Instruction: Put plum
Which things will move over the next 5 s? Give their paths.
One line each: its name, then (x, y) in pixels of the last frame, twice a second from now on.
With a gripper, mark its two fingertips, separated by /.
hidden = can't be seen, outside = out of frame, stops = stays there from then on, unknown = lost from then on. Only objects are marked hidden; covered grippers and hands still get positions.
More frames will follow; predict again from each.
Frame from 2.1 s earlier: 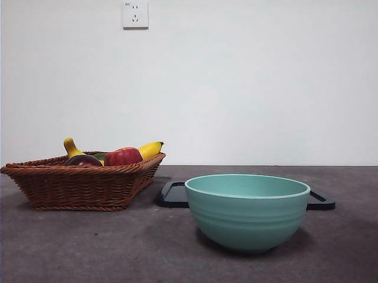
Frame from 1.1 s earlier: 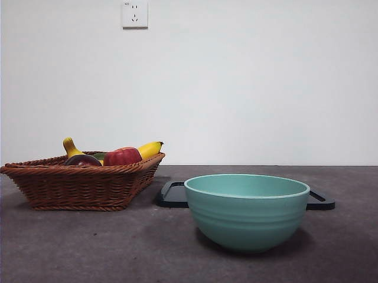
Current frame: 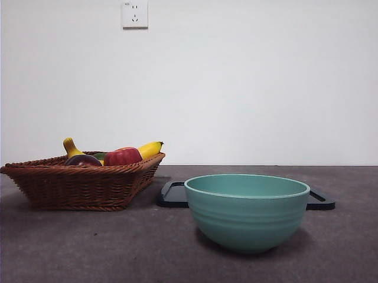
dark red plum: (83, 173) (83, 173) (83, 173) (83, 173) (83, 173) (83, 173) (83, 173) (83, 173) (83, 173) (101, 109) (184, 107)
left gripper: outside outside outside outside outside (31, 70)/(70, 49) (59, 119)/(96, 108) (66, 156)/(101, 151) (67, 170)/(99, 166) (82, 108)/(120, 108) (162, 107)/(208, 105)

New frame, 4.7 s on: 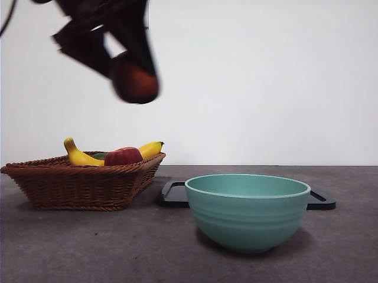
dark red plum: (135, 78) (214, 125) (229, 164) (244, 202) (246, 202) (246, 202) (246, 202) (246, 202) (246, 202) (244, 198) (234, 159)
teal bowl: (247, 212) (247, 212) (247, 212) (247, 212) (247, 212) (247, 212) (247, 212) (247, 212) (247, 212) (246, 209) (236, 167)
left gripper: (114, 80)/(155, 77) (192, 124)/(240, 124) (210, 163)/(259, 165) (227, 193)/(276, 196) (210, 96)/(253, 83) (104, 2)/(132, 0) (66, 74)/(88, 5) (67, 73)/(89, 4) (70, 71)/(91, 3) stops
right gripper: outside outside outside outside outside outside outside (327, 75)/(364, 116) (288, 158)/(320, 173) (278, 189)/(290, 192) (265, 153)/(272, 155)

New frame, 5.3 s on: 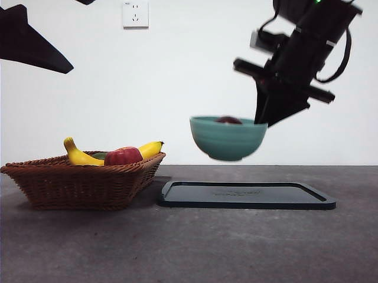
dark red plum: (228, 131) (238, 169) (239, 173) stops
teal bowl: (229, 137) (239, 175) (239, 178) stops
left gripper: (70, 71)/(92, 2) (70, 71)/(92, 2) (70, 71)/(92, 2) (70, 71)/(92, 2) (70, 71)/(92, 2) (70, 71)/(92, 2) (84, 62)/(106, 2) (137, 56)/(165, 19) (206, 101)/(241, 79) (221, 151)/(257, 141) (225, 169)/(258, 163)
right gripper: (256, 126)/(262, 128) (265, 165)/(270, 166) (265, 145)/(279, 150) (293, 51)/(310, 57) (340, 0)/(357, 2) outside outside outside outside outside outside

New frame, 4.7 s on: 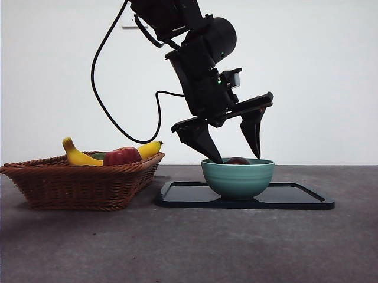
dark red plum: (239, 173) (239, 173) (241, 166) (219, 74) (144, 12) (82, 46) (79, 134) (82, 163) (82, 173) stops
left gripper: (224, 167)/(259, 159) (225, 171)/(257, 167) (227, 165)/(258, 162) (205, 77)/(235, 67) outside outside (63, 128)/(97, 127) (69, 159)/(103, 157) (67, 147)/(103, 144) (56, 72)/(93, 54) (38, 39)/(59, 0)

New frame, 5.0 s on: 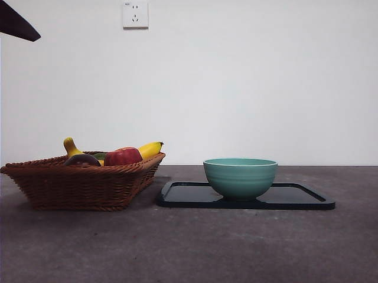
teal bowl: (240, 178) (240, 178) (240, 178) (240, 178) (240, 178) (248, 117) (267, 48) (257, 123) (245, 198) (244, 211) (245, 213)
right gripper: outside (371, 32)/(377, 56) (308, 63)/(330, 77) (273, 117)/(299, 126) (264, 167)/(274, 171) (275, 107)/(282, 109) (304, 32)/(314, 39) (293, 104)/(302, 108) (278, 176)/(286, 179) (270, 173)/(287, 176) (269, 88)/(296, 101)

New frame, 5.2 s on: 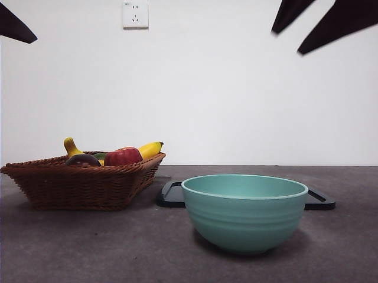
left gripper: (35, 41)/(57, 0) (35, 41)/(57, 0) (35, 39)/(56, 0) (43, 16)/(48, 5) (44, 13)/(47, 6) (44, 13)/(47, 6) outside outside outside outside outside
right gripper: (275, 33)/(301, 53) (325, 0)/(347, 29) (325, 0)/(346, 28) (331, 7)/(337, 15) (328, 6)/(333, 12) stops

